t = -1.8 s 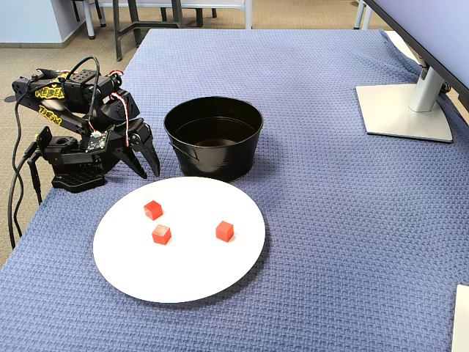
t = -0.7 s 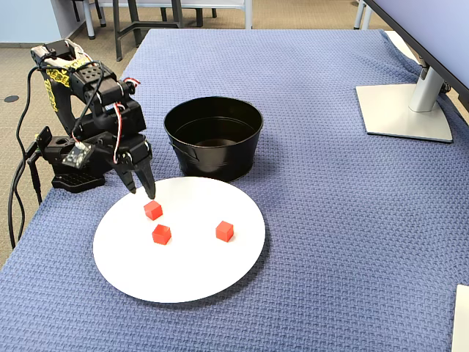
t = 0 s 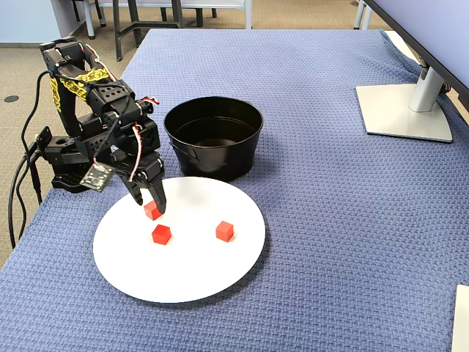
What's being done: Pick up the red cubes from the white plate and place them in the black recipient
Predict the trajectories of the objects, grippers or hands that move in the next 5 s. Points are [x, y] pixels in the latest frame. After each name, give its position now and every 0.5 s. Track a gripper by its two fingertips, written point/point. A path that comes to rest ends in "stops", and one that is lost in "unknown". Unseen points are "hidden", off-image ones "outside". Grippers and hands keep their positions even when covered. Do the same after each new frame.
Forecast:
red cube: [153, 210] [153, 197] [154, 185] [162, 163] [201, 107] [205, 147] stops
red cube: [161, 235] [161, 235] [161, 235] [161, 235] [161, 235] [161, 235] [161, 235] [161, 235] [159, 233] [169, 197] [203, 110]
gripper: [144, 209]/[155, 214] [149, 212]/[161, 216] [151, 212]/[153, 213] [157, 163]/[159, 164] [200, 109]/[203, 108] [185, 152]/[208, 149] [154, 230]/[173, 235] [154, 235]/[170, 240] [155, 239]/[167, 242] [161, 213]/[163, 214] [204, 114]/[206, 113]

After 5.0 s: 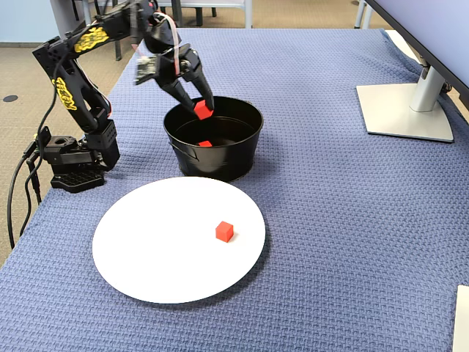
red cube: [203, 110] [219, 142] [219, 142] [219, 142] [219, 142] hidden hidden hidden hidden hidden [219, 142]
red cube: [224, 231] [224, 231] [224, 231] [224, 231] [224, 231] [224, 231] [224, 231] [224, 231] [220, 229] [216, 188] [215, 131]
gripper: [204, 114]/[206, 113] [197, 155]/[220, 152] [181, 218]/[202, 224] [193, 223]/[213, 230] [199, 218]/[219, 225] [204, 224]/[223, 231] [210, 230]/[224, 235] [217, 235]/[230, 240] [219, 236]/[224, 238] [212, 214]/[214, 214] [215, 133]/[217, 133]

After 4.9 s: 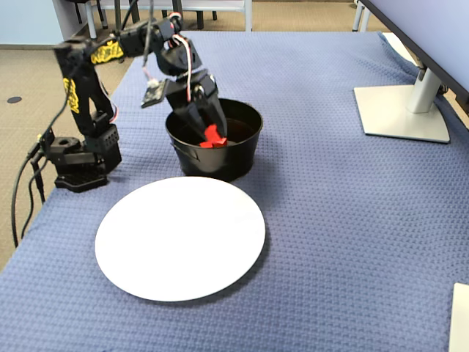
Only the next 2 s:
red cube: [213, 134] [220, 119] [204, 140] stops
gripper: [215, 143]/[217, 142] [213, 107]/[226, 99] [179, 131]/[189, 126] [159, 153]/[166, 150] [159, 161]/[165, 158]

